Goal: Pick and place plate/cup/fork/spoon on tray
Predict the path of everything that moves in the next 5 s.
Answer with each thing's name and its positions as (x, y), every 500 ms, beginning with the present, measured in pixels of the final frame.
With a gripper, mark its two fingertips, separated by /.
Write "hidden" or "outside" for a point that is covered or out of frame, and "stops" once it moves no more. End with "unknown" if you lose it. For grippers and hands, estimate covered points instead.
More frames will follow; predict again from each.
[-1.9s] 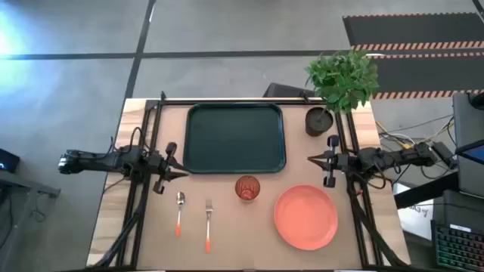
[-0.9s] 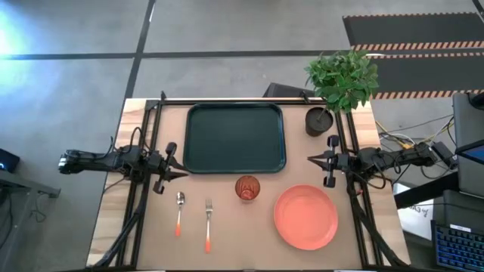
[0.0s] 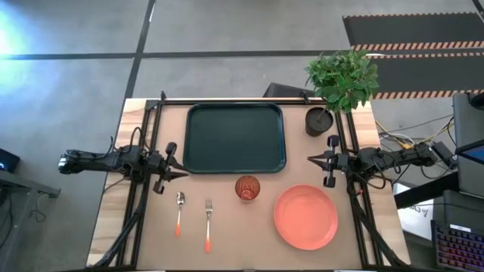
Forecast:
robot's left gripper: (189, 172)/(189, 175) (189, 172)/(189, 175) (189, 172)/(189, 175) (189, 172)/(189, 175) (172, 158)/(170, 161) (180, 146)/(180, 148) (185, 160)/(186, 161) (163, 194)/(163, 194) (174, 209)/(177, 211) (175, 212)/(183, 214) (175, 213)/(183, 214)
robot's right gripper: (308, 159)/(308, 159) (308, 159)/(308, 159) (309, 155)/(309, 155) (316, 144)/(316, 144) (320, 141)/(320, 141) (320, 141)/(320, 141) (320, 141)/(320, 141) (331, 141)/(331, 141) (340, 139)/(340, 139) (342, 143)/(342, 143) (342, 145)/(342, 145)

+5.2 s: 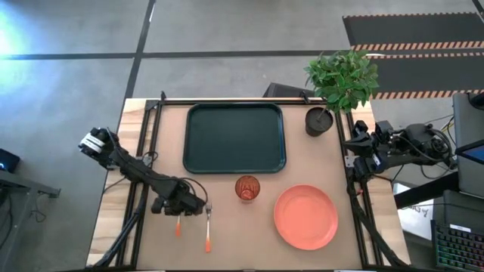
spoon with orange handle: (179, 214) (182, 214) (182, 214) hidden (201, 143) (202, 147) (203, 145) stops
robot's left gripper: (177, 215)/(184, 216) (180, 216)/(180, 216) (191, 198)/(191, 198) (190, 162)/(190, 162) (199, 142)/(199, 142) (200, 150)/(200, 150) (202, 145)/(202, 145) (202, 143)/(202, 143) (202, 142)/(205, 142) (204, 169)/(206, 169) (203, 210)/(203, 210)

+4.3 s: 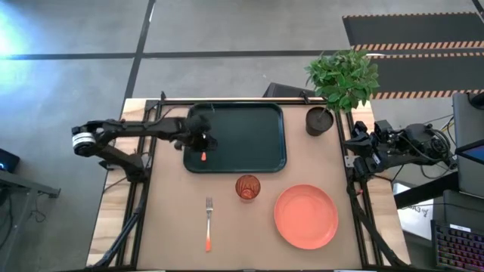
fork with orange handle: (209, 224) (209, 224) (209, 224) (209, 224) (209, 224) (209, 224) (205, 224) (202, 209) (199, 171) (196, 138) (199, 138)
robot's left gripper: (206, 151)/(209, 151) (201, 193)/(201, 193) (204, 225)/(204, 225) (198, 223)/(205, 224) (203, 225)/(211, 225) (201, 223)/(209, 223) (201, 222)/(204, 222) (202, 222)/(202, 222) (189, 175)/(189, 175) (195, 137)/(195, 137) (197, 140)/(197, 140)
robot's right gripper: (342, 144)/(342, 144) (342, 145)/(342, 144) (342, 145)/(342, 144) (343, 146)/(343, 146) (344, 145)/(344, 145) (351, 141)/(351, 141) stops

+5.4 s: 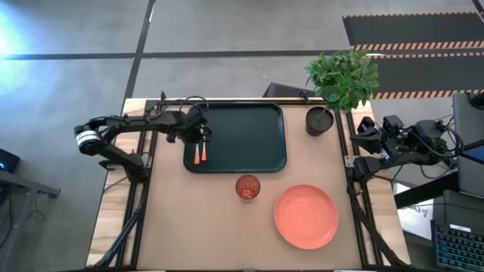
robot's left gripper: (197, 140)/(197, 140) (196, 138)/(196, 138) (195, 139)/(195, 139) (197, 138)/(198, 137) (203, 134)/(205, 133) (192, 114)/(192, 114) (187, 113)/(186, 115) (187, 117)/(187, 119) (189, 118)/(188, 120) (193, 119)/(192, 121) (193, 120)/(193, 121)
robot's right gripper: (350, 138)/(349, 138) (349, 138)/(349, 138) (349, 137)/(349, 137) (349, 137)/(349, 137) (348, 138)/(348, 137) (327, 159)/(327, 157) (318, 190)/(320, 187) (314, 197)/(317, 193) (310, 198)/(312, 193) (304, 183)/(306, 178) (305, 187)/(307, 182)

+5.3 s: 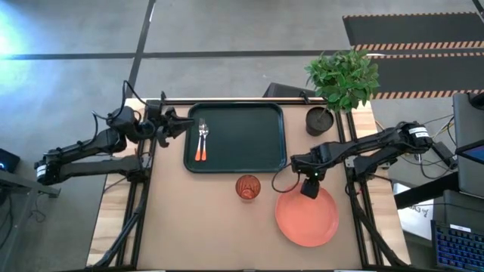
coral plate: (307, 215) (307, 215) (301, 213) (294, 187) (287, 160) (264, 138) (237, 130) (231, 131) (236, 133) (237, 137) (237, 141)
robot's right gripper: (305, 187)/(307, 182) (306, 189)/(307, 186) (304, 187)/(305, 187) (312, 163)/(312, 163) (308, 137)/(308, 137) (280, 108)/(280, 107) (251, 105)/(251, 105) (251, 112)/(251, 112) (256, 113)/(256, 113) (254, 120)/(254, 120) (254, 127)/(254, 127)

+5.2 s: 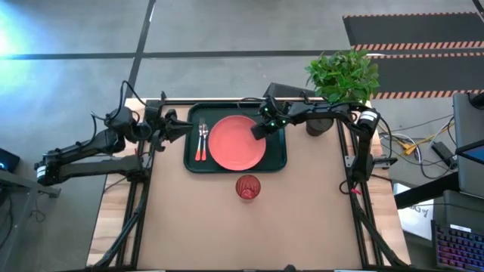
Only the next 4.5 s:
robot's right gripper: (255, 128)/(255, 128) (252, 127)/(253, 127) (251, 126)/(253, 125) (254, 117)/(255, 116) (269, 140)/(270, 138) (270, 157)/(271, 153) (266, 168)/(268, 161) (256, 176)/(257, 169) (252, 183)/(254, 176) (253, 183)/(253, 183)

